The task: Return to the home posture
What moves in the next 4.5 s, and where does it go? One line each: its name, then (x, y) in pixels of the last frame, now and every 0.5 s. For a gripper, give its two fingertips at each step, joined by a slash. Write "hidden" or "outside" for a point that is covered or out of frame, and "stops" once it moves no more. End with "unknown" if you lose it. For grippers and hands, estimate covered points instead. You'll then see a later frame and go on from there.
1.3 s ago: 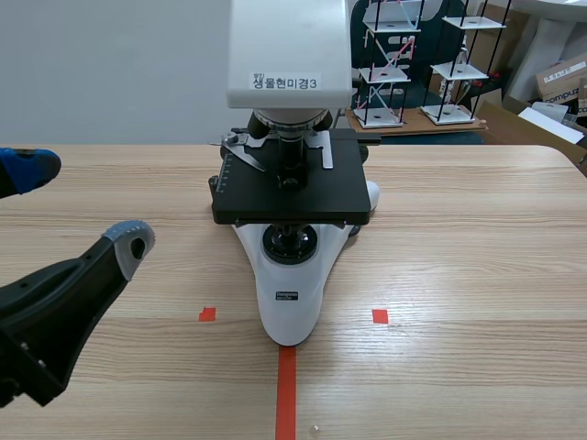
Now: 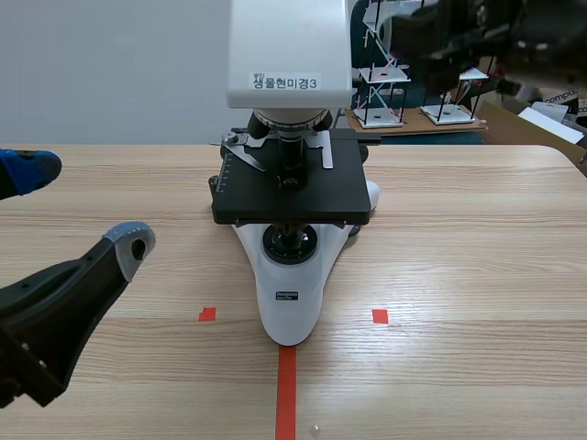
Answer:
right gripper: (442, 0)/(384, 27) (489, 81)/(410, 137) (556, 119)/(460, 203) (538, 133)/(449, 219) (526, 182)/(438, 267) (530, 169)/(440, 252) stops

